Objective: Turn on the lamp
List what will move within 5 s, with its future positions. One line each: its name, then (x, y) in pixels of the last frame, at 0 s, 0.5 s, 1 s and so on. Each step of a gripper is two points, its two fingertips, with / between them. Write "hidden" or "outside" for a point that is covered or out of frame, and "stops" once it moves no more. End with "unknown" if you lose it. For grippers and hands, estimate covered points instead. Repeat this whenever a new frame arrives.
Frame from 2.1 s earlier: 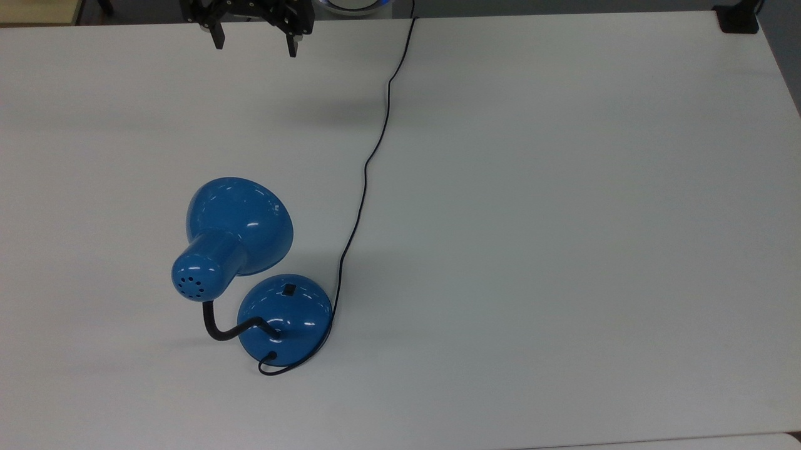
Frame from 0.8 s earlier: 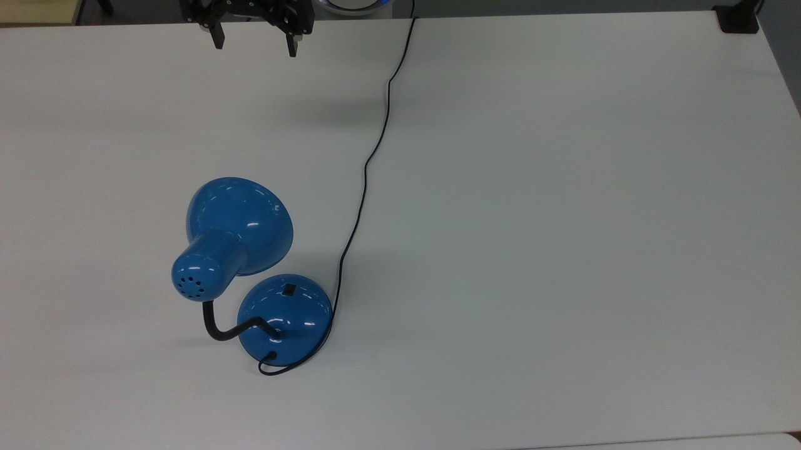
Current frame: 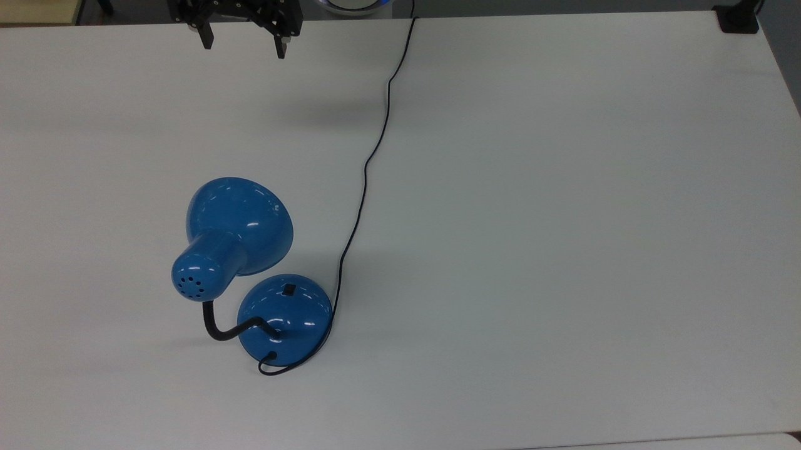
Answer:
gripper: (213, 48)/(279, 55) (221, 57)/(285, 63) (255, 79)/(265, 79) (282, 172)/(283, 172) (297, 232)/(298, 233) (296, 267)/(297, 267) (294, 277)/(294, 277) (294, 282)/(294, 282) (296, 283)/(297, 283) (292, 284)/(293, 284) (291, 290)/(292, 290)

